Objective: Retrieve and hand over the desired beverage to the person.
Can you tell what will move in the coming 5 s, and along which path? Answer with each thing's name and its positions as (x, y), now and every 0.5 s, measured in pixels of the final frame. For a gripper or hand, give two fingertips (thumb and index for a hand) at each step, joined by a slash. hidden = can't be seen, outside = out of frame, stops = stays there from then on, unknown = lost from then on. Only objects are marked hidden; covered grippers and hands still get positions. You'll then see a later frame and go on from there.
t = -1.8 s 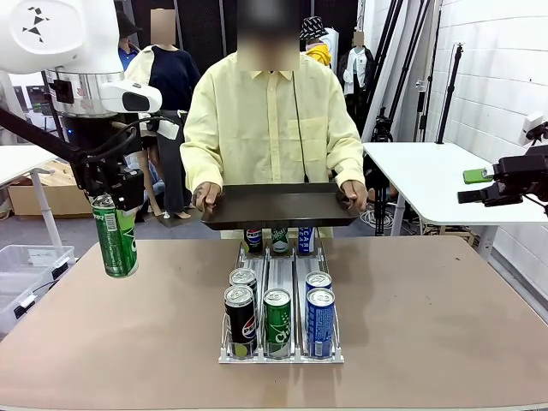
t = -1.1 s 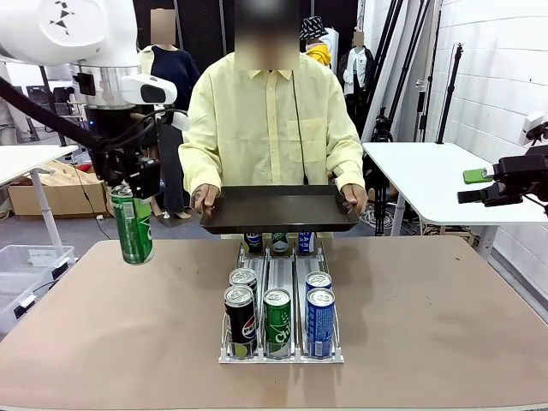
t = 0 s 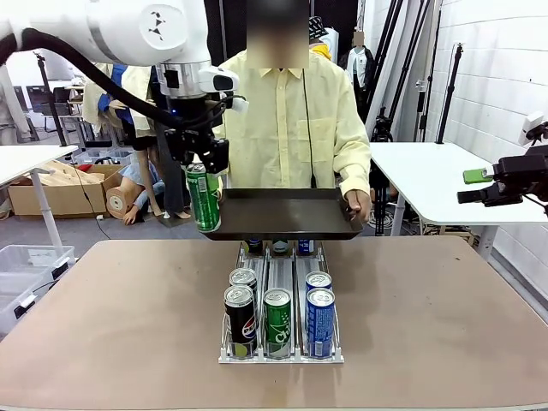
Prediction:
green soda can: (204, 198) (215, 198) (227, 197) (237, 198) (240, 204) (240, 205) (238, 209) (239, 211) (239, 209) stops
dark serving tray: (282, 213) (281, 215) (280, 217) (279, 219) stops
hand on the left: (211, 208)/(204, 216) (209, 210)/(201, 217) (206, 213)/(198, 218) (203, 215)/(196, 220) stops
hand on the right: (355, 209)/(361, 219) (355, 211)/(361, 221) (355, 213)/(361, 222) (355, 215)/(362, 224) stops
robot's left gripper: (213, 188)/(193, 182) (230, 182)/(211, 177) (240, 187)/(222, 182) (245, 190)/(227, 186) (248, 196)/(230, 191) (248, 196)/(230, 192) (249, 193)/(227, 188) (253, 188)/(224, 181) (251, 170)/(221, 163) (250, 163)/(219, 157) (250, 165)/(220, 159)

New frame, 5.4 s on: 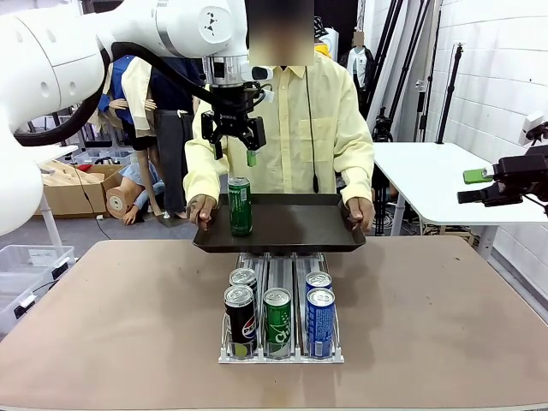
green soda can: (240, 206) (241, 205) (241, 202) (241, 189) (244, 171) (248, 164) (253, 165) (255, 175) (252, 181) stops
dark serving tray: (280, 222) (280, 220) (281, 218) (280, 206) (281, 188) (281, 180) (282, 179) (282, 186) (278, 191) stops
hand on the left: (203, 218)/(194, 223) (204, 216)/(195, 221) (205, 214)/(196, 219) (206, 201)/(198, 207) (211, 184)/(203, 190) (218, 176)/(210, 183) (225, 176)/(218, 182) (229, 183)/(223, 188) (227, 189)/(221, 193) stops
hand on the right: (357, 218)/(365, 227) (357, 215)/(365, 225) (357, 213)/(365, 223) (355, 201)/(362, 211) (350, 182)/(356, 192) (345, 174)/(350, 184) (339, 175)/(345, 183) (334, 182)/(339, 190) (333, 184)/(339, 196) (320, 193)/(332, 208) (298, 210)/(318, 225)
robot's left gripper: (250, 165)/(220, 159) (250, 165)/(220, 159) (252, 162)/(221, 158) (229, 116)/(198, 127) (192, 131)/(168, 152) (149, 158)/(140, 185) (133, 184)/(136, 217) (127, 195)/(134, 229) stops

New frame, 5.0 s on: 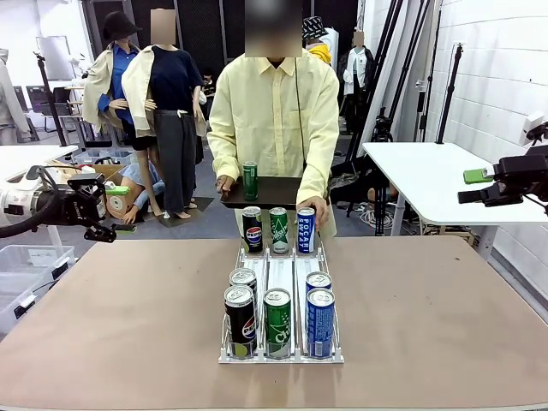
blue Pocari Sweat can: (306, 231) (307, 226) (309, 176) (310, 158) (311, 139) (309, 138) (308, 144) (308, 152) (311, 195) (307, 224) (305, 231)
hand on the right: (298, 210)/(318, 225) (299, 206)/(319, 218) (307, 155)/(322, 168) (307, 141)/(323, 148) (306, 128)/(323, 129) (302, 129)/(322, 128) (299, 135)/(321, 133) (299, 141)/(321, 140) (303, 179)/(324, 187) (298, 205)/(318, 215) (296, 212)/(316, 223)

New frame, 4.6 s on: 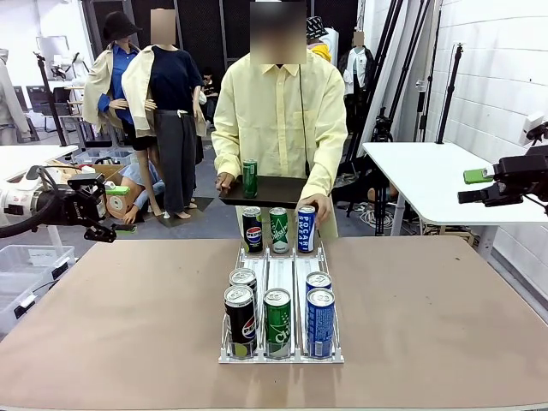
hand on the left: (225, 187)/(218, 190) (222, 187)/(215, 190) (216, 186)/(210, 189) (214, 185)/(208, 188) (217, 185)/(211, 188) (220, 184)/(214, 188) (222, 184)/(216, 187) (223, 183)/(218, 187) stops
hand on the right: (297, 211)/(317, 221) (302, 207)/(319, 219) (325, 184)/(328, 198) (321, 182)/(324, 191) (324, 182)/(327, 191) (327, 182)/(330, 190) (330, 181)/(333, 190) stops
robot's right gripper: (459, 198)/(464, 178) (459, 198)/(464, 178) (459, 198)/(464, 178) (459, 198)/(464, 178) (459, 198)/(464, 178) (459, 198)/(464, 178) (456, 199)/(462, 179) (418, 197)/(415, 184) (389, 204)/(373, 199) (364, 226)/(342, 225) (345, 248)/(317, 250)

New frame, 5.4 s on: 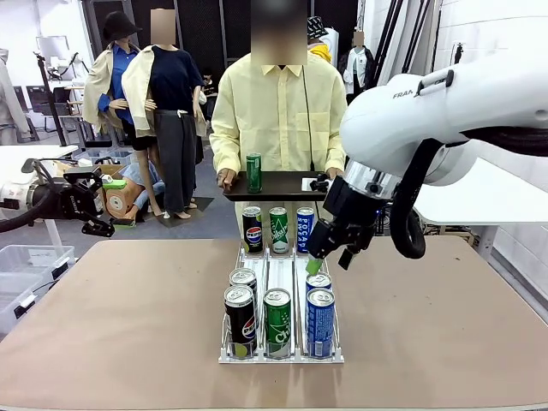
robot's right gripper: (341, 268)/(310, 273) (341, 282)/(307, 293) (338, 292)/(302, 305) (338, 301)/(301, 315) (337, 304)/(300, 317) (341, 304)/(302, 316) (339, 304)/(299, 314) (334, 306)/(299, 314) (330, 309)/(306, 315) stops

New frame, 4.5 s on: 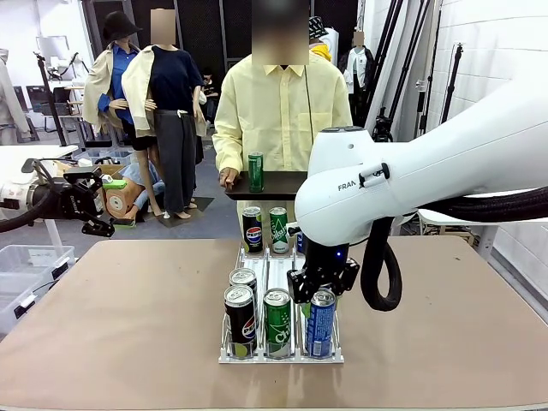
green soda can: (256, 172) (256, 172) (256, 172) (255, 172) (254, 172) (254, 172) (255, 169) (258, 160) (249, 164) (245, 176) (243, 202)
dark serving tray: (283, 186) (283, 186) (282, 186) (282, 186) (281, 186) (281, 185) (282, 183) (287, 176) (282, 181) (281, 193) (282, 219)
blue Pocari Sweat can: (320, 324) (322, 323) (349, 291) (381, 251) (432, 234) (458, 235) (463, 239) stops
blue Pocari Sweat can: (319, 305) (319, 306) (320, 314) (321, 324) stops
hand on the left: (230, 182)/(223, 186) (230, 182)/(223, 186) (229, 182)/(222, 186) (228, 182)/(222, 186) (227, 182)/(221, 186) (227, 181)/(221, 185) (227, 179)/(221, 183) (230, 170)/(223, 175) (218, 176)/(210, 182) (210, 189)/(201, 196) (205, 216)/(197, 220)
hand on the right: outside outside outside (335, 180)/(339, 188) (334, 180)/(338, 188) (334, 179)/(338, 188) (336, 178)/(340, 186) (345, 170)/(350, 180) (347, 173)/(354, 183) (354, 186)/(360, 197) (360, 211)/(366, 221)
robot's right gripper: (330, 309)/(306, 315) (330, 309)/(306, 315) (342, 282)/(317, 289) (389, 237)/(364, 245) (444, 216)/(419, 222) (478, 222)/(454, 226) stops

